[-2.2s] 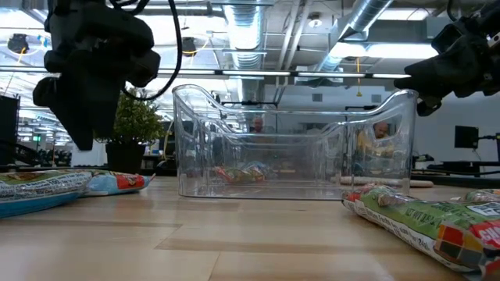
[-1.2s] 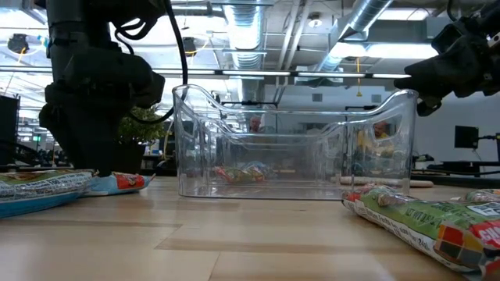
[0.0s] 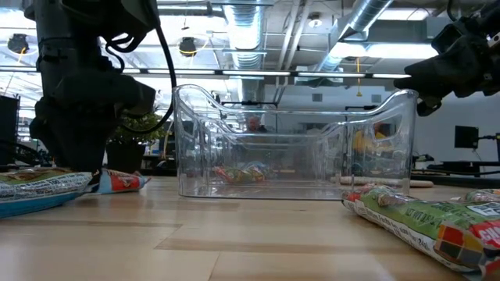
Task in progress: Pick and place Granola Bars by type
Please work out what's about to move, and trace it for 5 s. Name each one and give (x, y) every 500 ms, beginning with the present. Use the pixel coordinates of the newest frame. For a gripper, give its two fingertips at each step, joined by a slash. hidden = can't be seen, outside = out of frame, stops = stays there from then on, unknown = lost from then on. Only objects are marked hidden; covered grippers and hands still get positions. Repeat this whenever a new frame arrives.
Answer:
light blue and red granola bar: (96, 181) (95, 179) (102, 131) (141, 62) (173, 63) (206, 64) (250, 71) (273, 80) (266, 105) (268, 140) (269, 164)
robot's left gripper: (81, 193)/(87, 193) (88, 191)/(90, 191) (116, 139)/(118, 138) (151, 66)/(153, 64) (165, 38)/(166, 36) (193, 48)/(194, 46) (255, 68)/(256, 67) (282, 75)/(283, 73) (272, 108)/(274, 107) (273, 155)/(275, 154) (272, 158)/(276, 156)

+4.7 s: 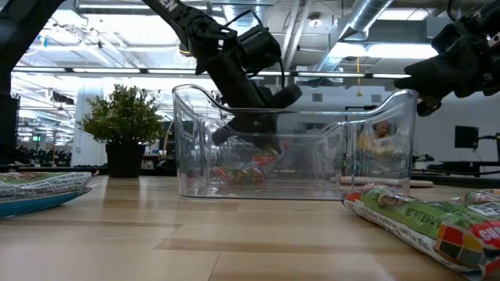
light blue and red granola bar: (269, 155) (269, 170) stops
robot's left gripper: (276, 155)/(278, 154) (269, 159)/(277, 156) (273, 157)/(281, 153) (302, 127)/(309, 121) (319, 36)/(325, 29) (325, 22)/(331, 13) (285, 19)/(290, 9) (175, 17)/(174, 4) (136, 15)/(132, 2) (69, 26)/(53, 9) outside

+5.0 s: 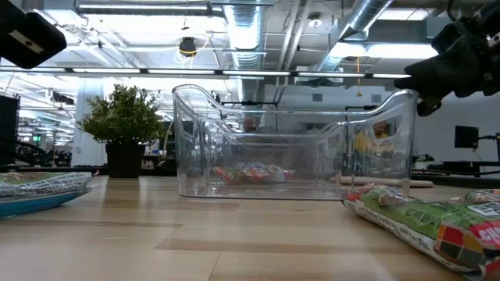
blue and white granola bar: (35, 193) (35, 193) (35, 193) (35, 193) (35, 193) (38, 194) (40, 194) (38, 194) (34, 193) (54, 155) hidden
robot's left gripper: outside outside outside outside/(4, 32) outside/(20, 102) (14, 187)/(57, 161) outside/(41, 189) outside/(28, 211) outside/(10, 221) (49, 184)/(53, 181) (179, 5)/outside

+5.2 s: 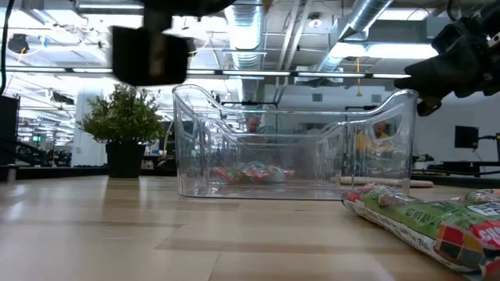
blue and white granola bar: hidden hidden (324, 15) (304, 63) (290, 99) (274, 121) (259, 144) (252, 154) (247, 162) stops
robot's left gripper: outside outside (324, 15)/(325, 11) (304, 56)/(305, 54) (289, 99)/(291, 97) (261, 112)/(263, 111) (263, 134)/(265, 133) (258, 148)/(260, 148) (261, 144)/(268, 141) (300, 80)/(306, 74) outside

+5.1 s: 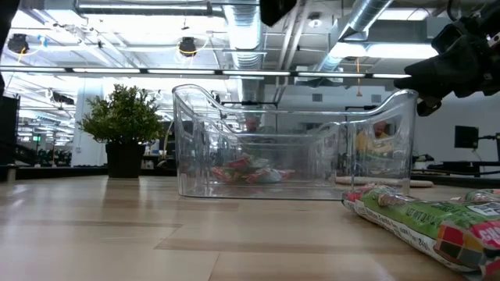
robot's left gripper: outside outside (258, 89)/(294, 61) (308, 146)/(365, 110) (312, 143)/(371, 103) (294, 121)/(359, 71) (154, 71)/(181, 39) (133, 83)/(146, 59) (66, 107)/(51, 80) (83, 93)/(61, 71) (118, 75)/(105, 57)

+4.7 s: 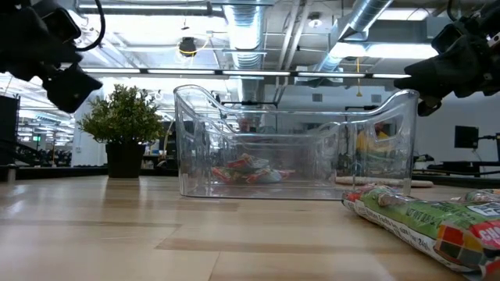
robot's left gripper: (100, 83)/(80, 60) (125, 68)/(113, 52) (132, 64)/(124, 53) (131, 76)/(116, 65) (125, 74)/(106, 68) (126, 75)/(108, 68) (124, 74)/(105, 66) stops
robot's right gripper: (404, 74)/(396, 83) (404, 74)/(395, 83) (404, 74)/(395, 83) (404, 74)/(396, 83) (404, 74)/(395, 83) (404, 74)/(396, 83) (404, 74)/(395, 83) (404, 74)/(396, 83) (404, 74)/(396, 83) (399, 9)/(394, 27) outside

